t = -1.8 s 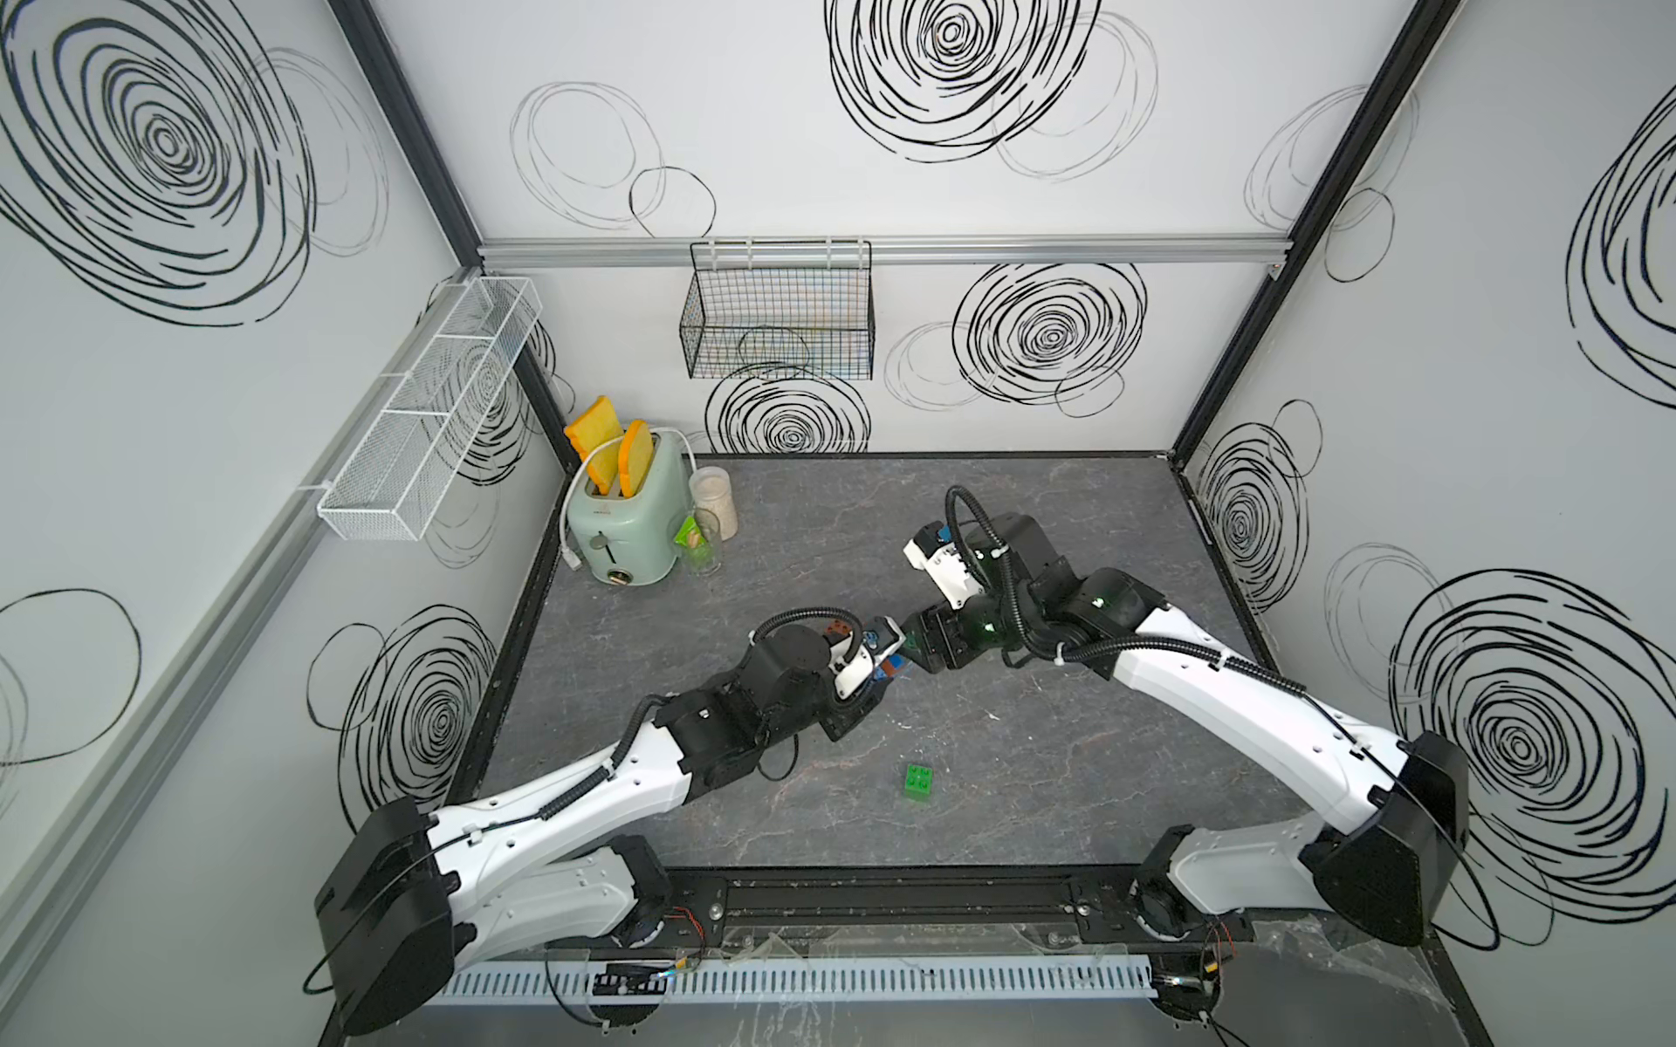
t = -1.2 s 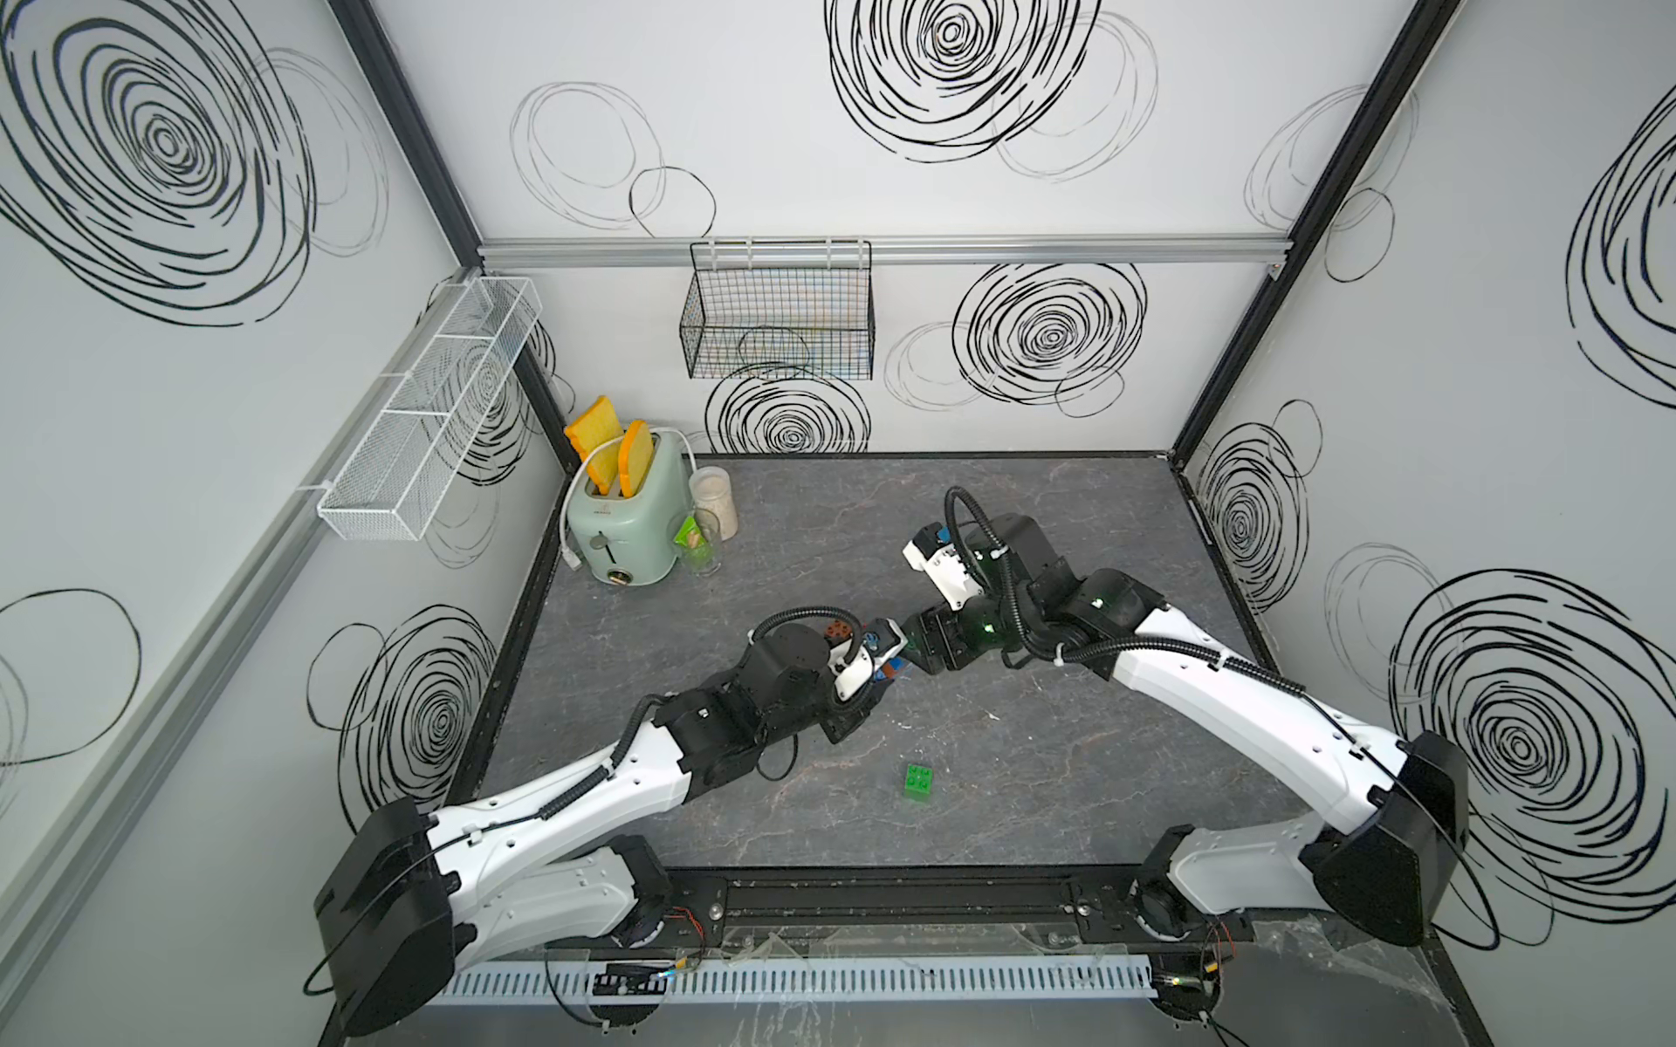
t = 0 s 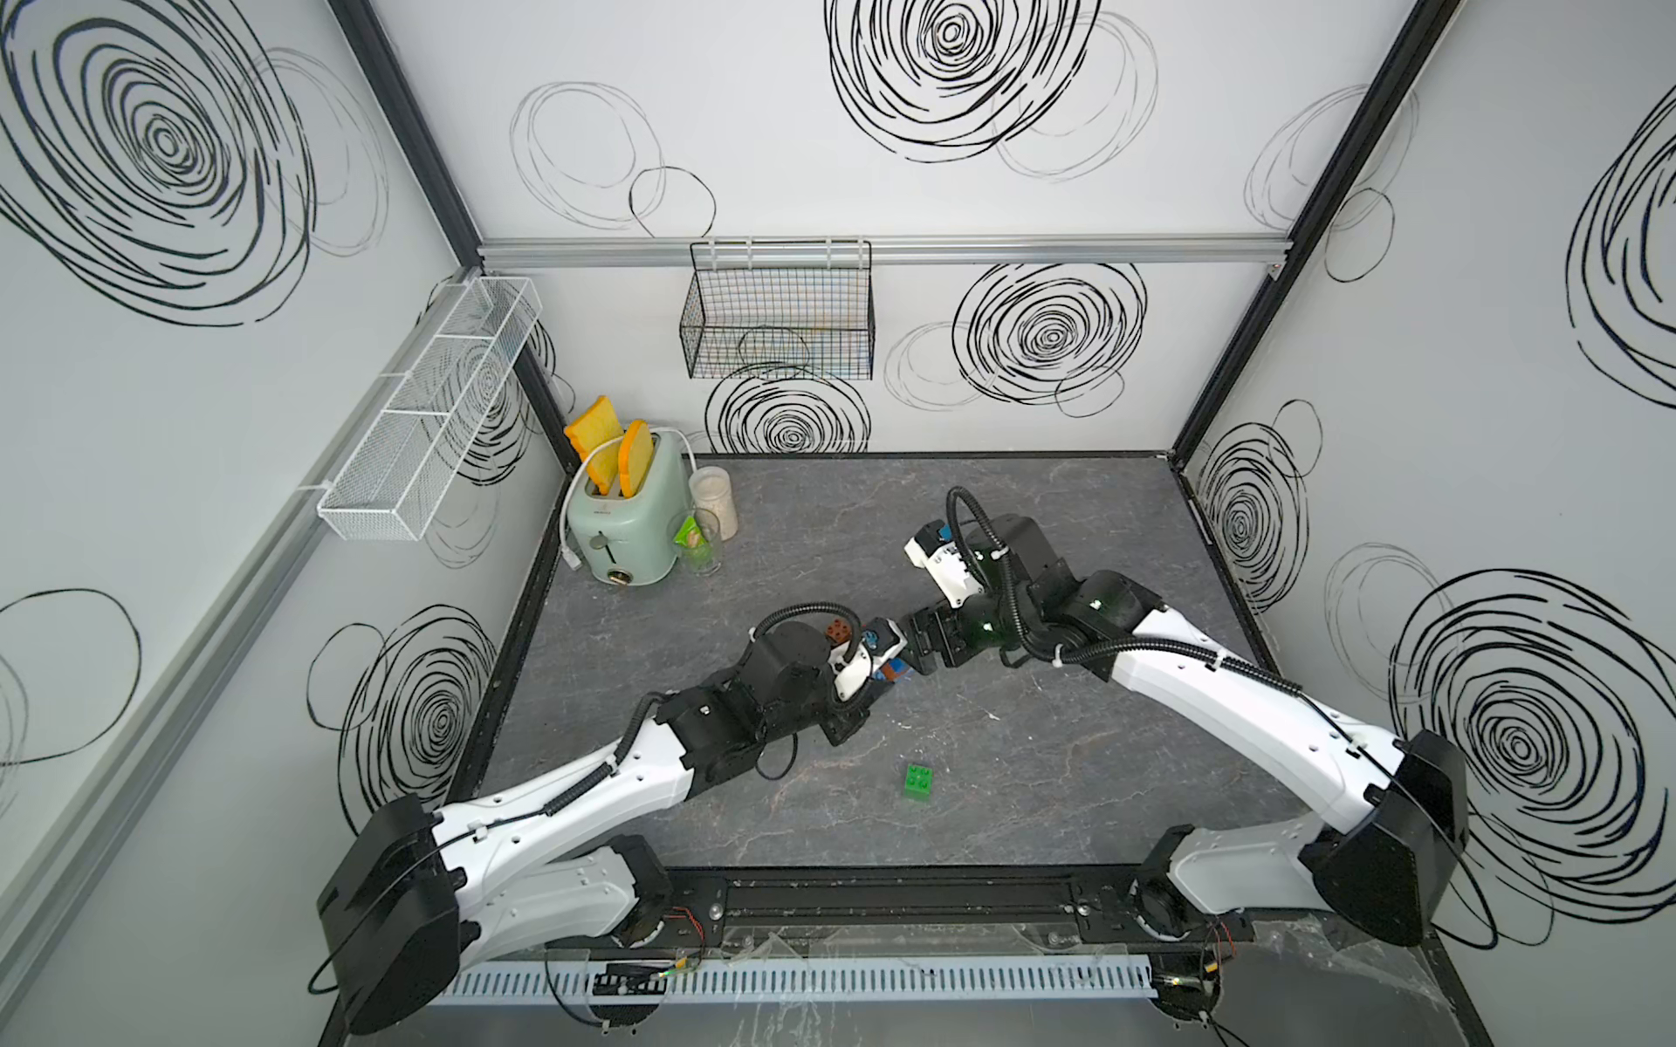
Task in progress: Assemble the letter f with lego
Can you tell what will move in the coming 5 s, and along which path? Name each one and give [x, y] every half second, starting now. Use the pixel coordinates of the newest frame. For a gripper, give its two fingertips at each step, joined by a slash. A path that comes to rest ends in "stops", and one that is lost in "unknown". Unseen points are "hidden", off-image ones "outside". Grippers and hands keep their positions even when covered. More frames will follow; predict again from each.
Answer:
blue, orange and green lego stack: [906, 652] [924, 652] [1029, 641] [1082, 636] stops
left gripper: [880, 649]/[901, 678] [901, 644]/[922, 673] [1021, 631]/[1029, 652] [1071, 620]/[1076, 644] [1076, 620]/[1079, 644] [1068, 612]/[1076, 644] [977, 584]/[989, 616] [969, 733]/[959, 782] [953, 781]/[941, 820] [945, 785]/[935, 822] [935, 754]/[927, 785]
right gripper: [896, 626]/[919, 673] [977, 563]/[998, 607] [1029, 552]/[1037, 597] [1040, 555]/[1050, 605] [1037, 560]/[1047, 610] [1037, 560]/[1047, 610] [1022, 567]/[1030, 608] [1002, 606]/[1014, 643] [996, 611]/[1009, 648] [990, 610]/[1003, 647] [982, 615]/[998, 652]

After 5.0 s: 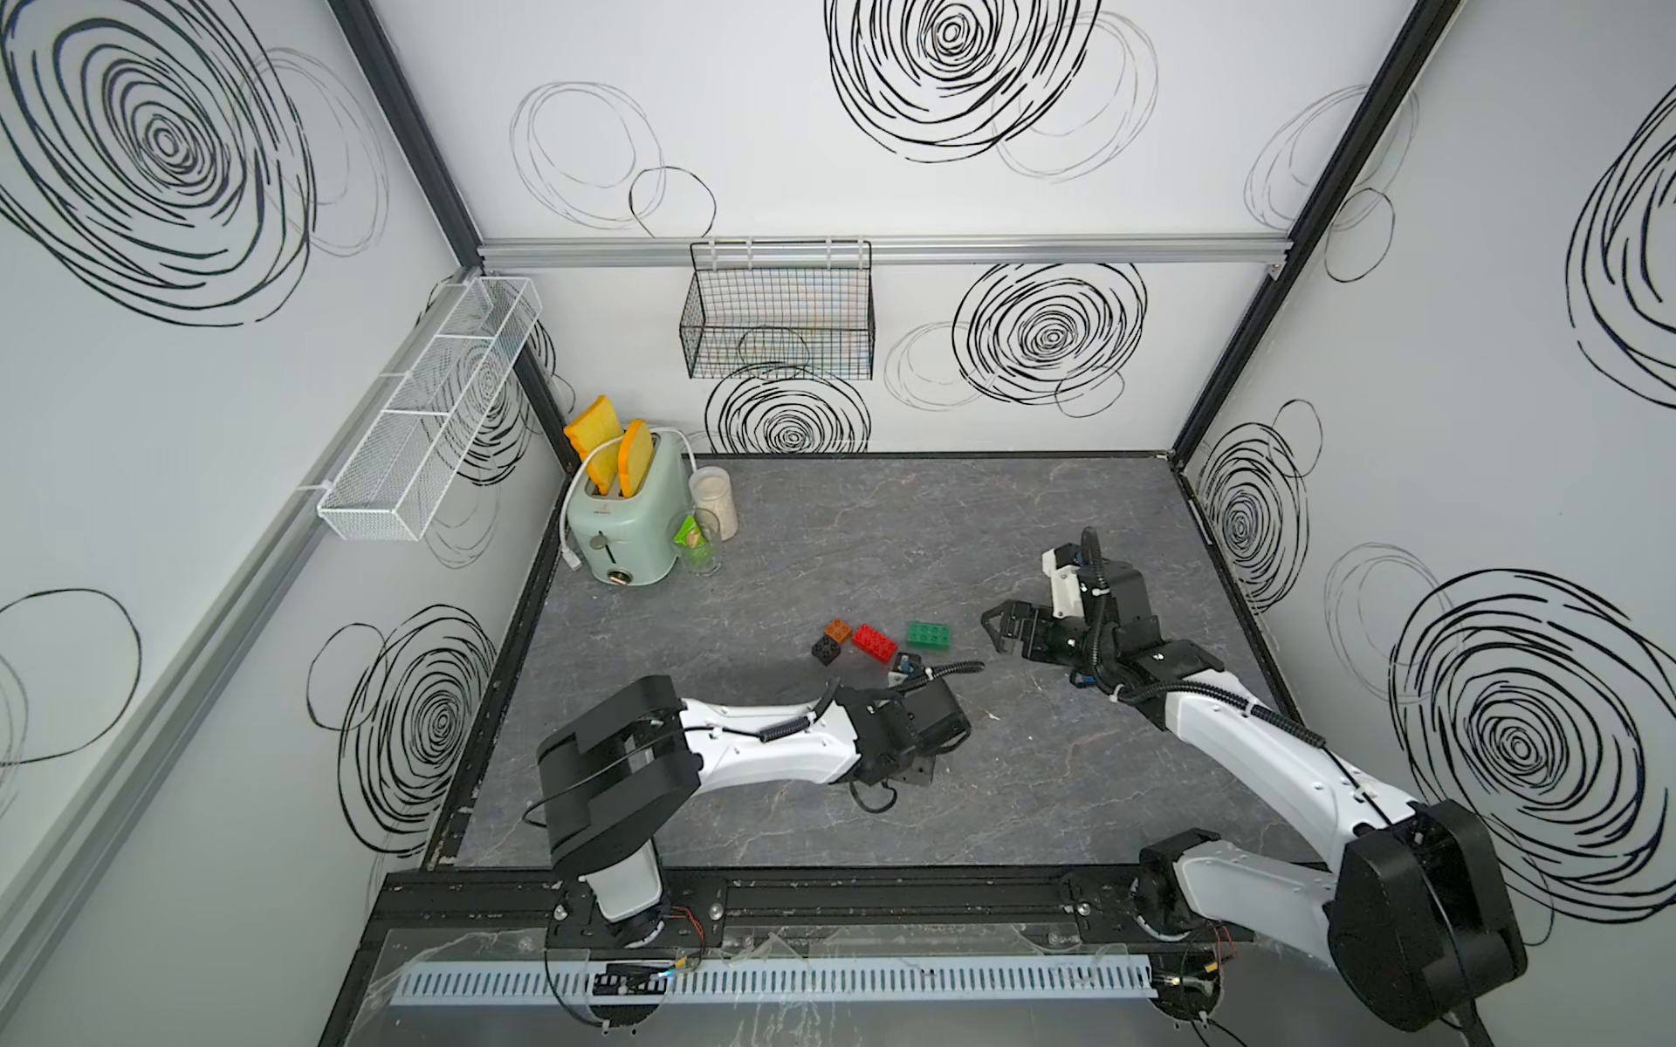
left gripper: [935, 754]/[927, 785] [932, 683]/[924, 715] [932, 683]/[924, 715] [914, 654]/[914, 688] [832, 623]/[835, 665] [779, 610]/[784, 658] [774, 619]/[778, 669] [777, 622]/[780, 672] [748, 631]/[780, 658] [733, 631]/[776, 650] [725, 626]/[772, 644]
right gripper: [982, 615]/[998, 652] [974, 620]/[990, 657] [966, 623]/[982, 660] [948, 618]/[956, 652] [919, 610]/[921, 647] [900, 606]/[901, 645] [897, 610]/[900, 650] [894, 616]/[899, 658] [883, 624]/[890, 666] [872, 651]/[877, 690] [867, 662]/[872, 701]

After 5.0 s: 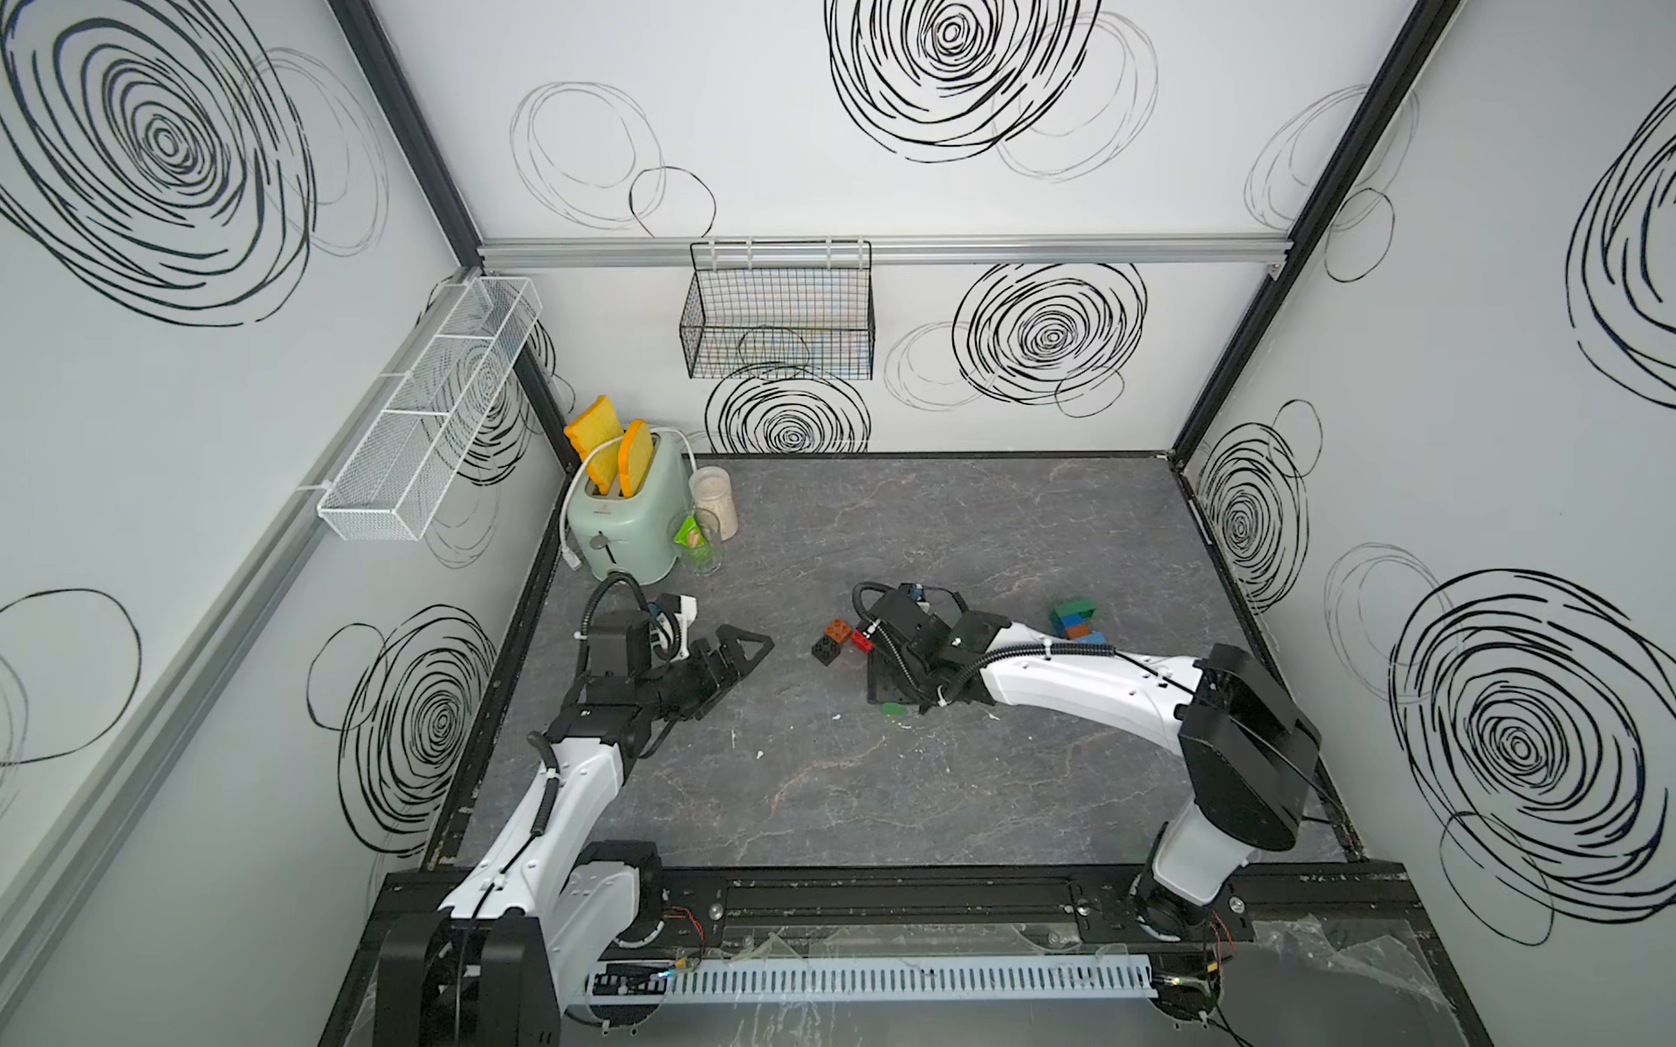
left gripper: [725, 626]/[772, 644] [723, 626]/[770, 641] [721, 626]/[768, 641] [719, 626]/[766, 640] [717, 626]/[765, 639] [717, 626]/[765, 639] [717, 626]/[765, 639] [731, 631]/[778, 645] [754, 634]/[801, 651] [780, 630]/[828, 650] [785, 626]/[831, 647]
right gripper: [867, 662]/[872, 701] [867, 667]/[870, 707] [867, 667]/[870, 707] [865, 671]/[870, 708] [866, 674]/[870, 711] [864, 675]/[868, 712] [862, 675]/[867, 712] [871, 667]/[876, 703] [885, 658]/[890, 692] [896, 656]/[903, 690] [891, 646]/[901, 681]

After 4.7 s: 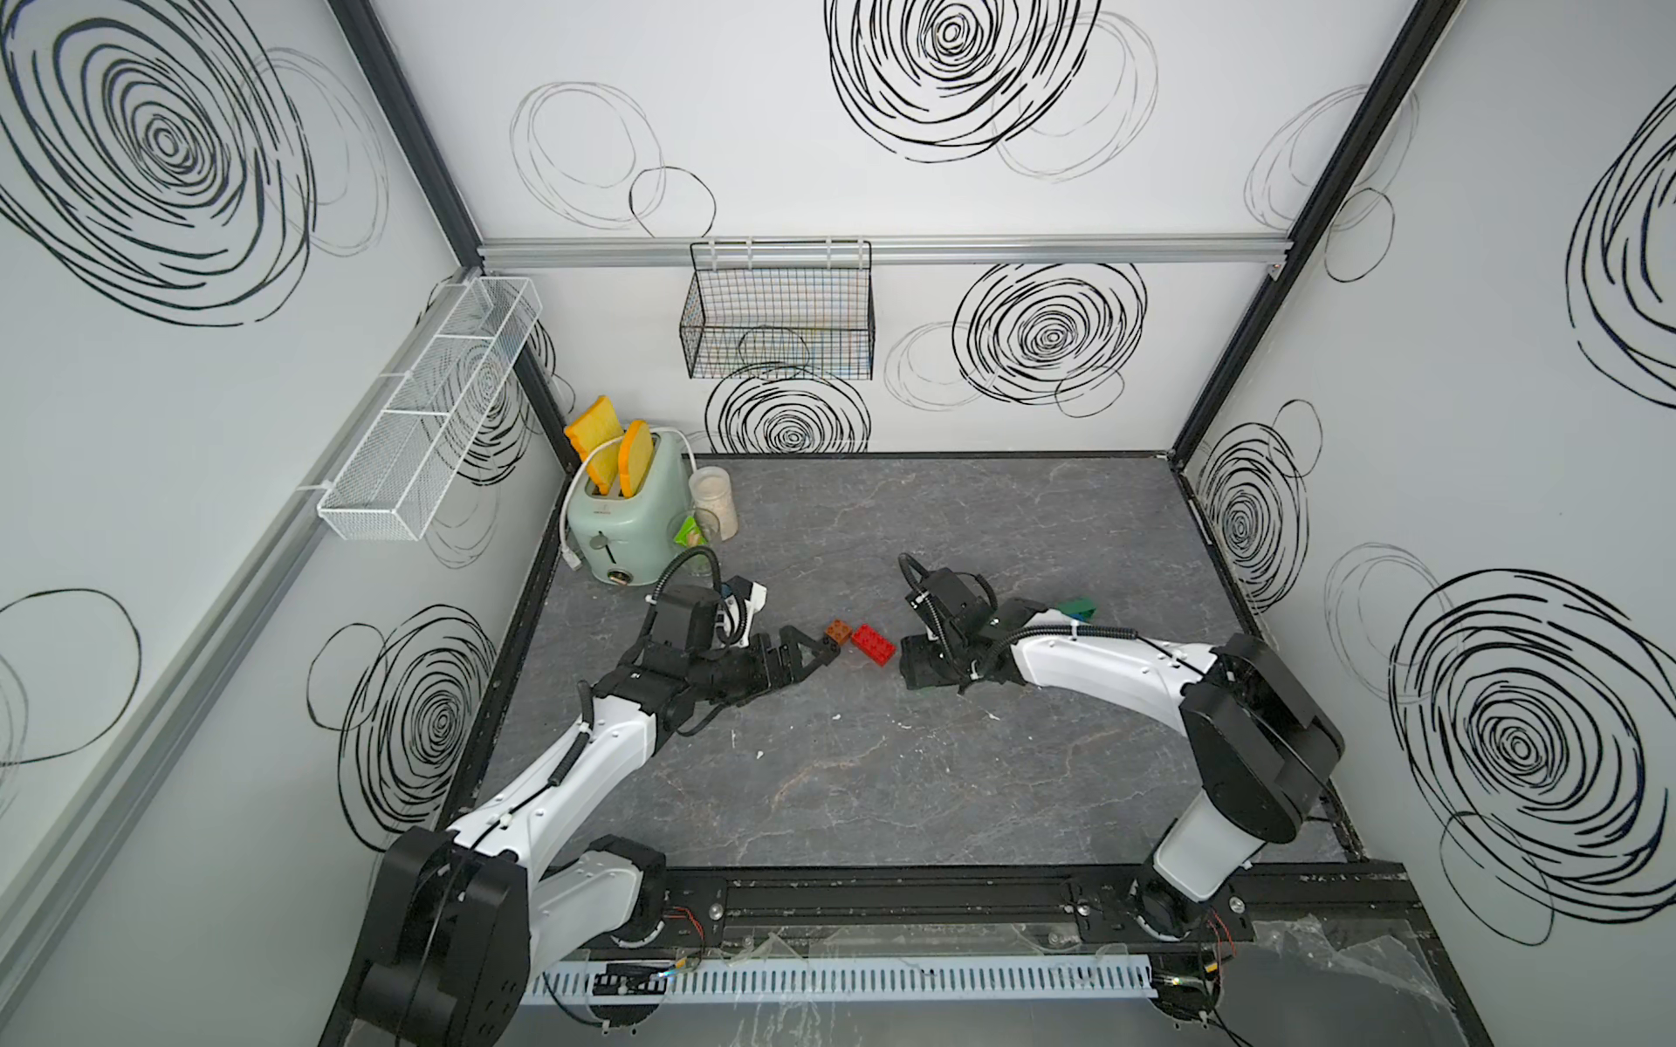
left gripper: [791, 628]/[838, 649] [781, 624]/[826, 646] [771, 620]/[814, 643] [755, 617]/[797, 640] [735, 615]/[777, 636] [730, 615]/[772, 636] [728, 615]/[770, 636] [728, 616]/[770, 637] [728, 618]/[770, 639] stops
right gripper: [901, 654]/[909, 688] [885, 640]/[896, 675] [869, 626]/[883, 662] [838, 631]/[853, 669] [793, 654]/[806, 697] [787, 633]/[796, 676] [784, 623]/[795, 665] [787, 626]/[798, 664] [793, 632]/[802, 663] [793, 636]/[804, 667] [812, 625]/[824, 654]

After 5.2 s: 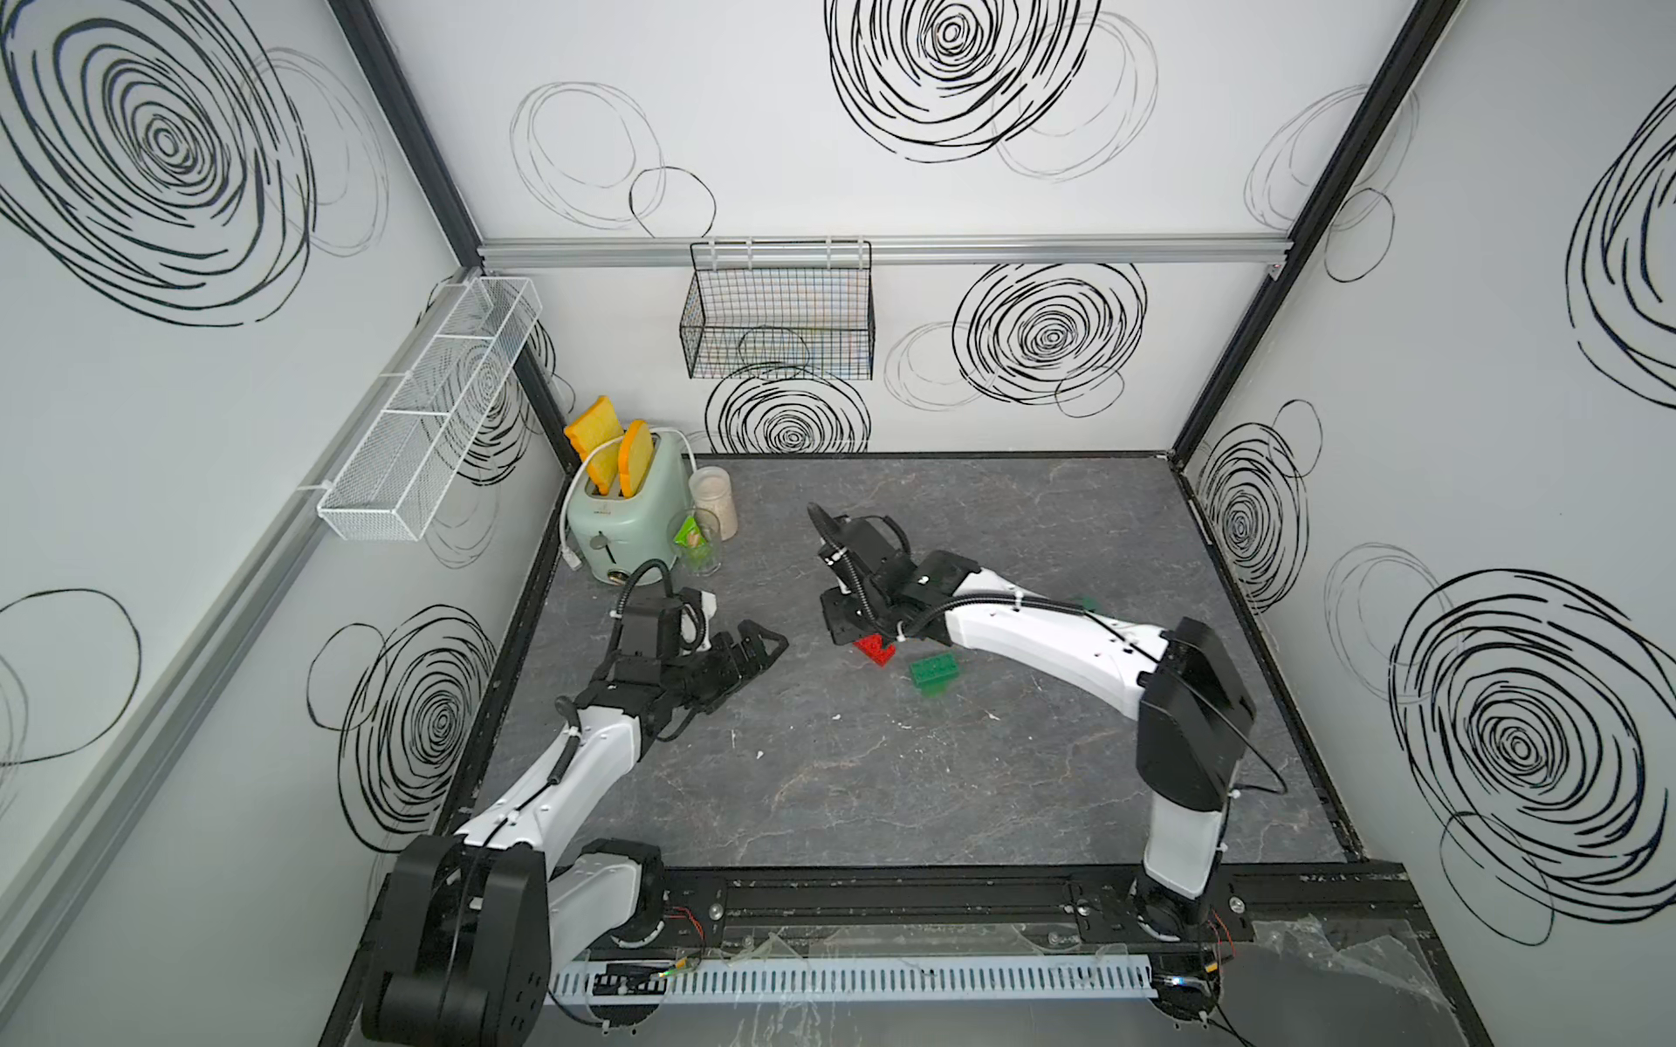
left gripper: [749, 623]/[788, 644] [807, 646]/[848, 666] [855, 666]/[897, 684] stops
right gripper: [825, 615]/[838, 644] [874, 634]/[886, 663] [914, 650]/[925, 678] stops

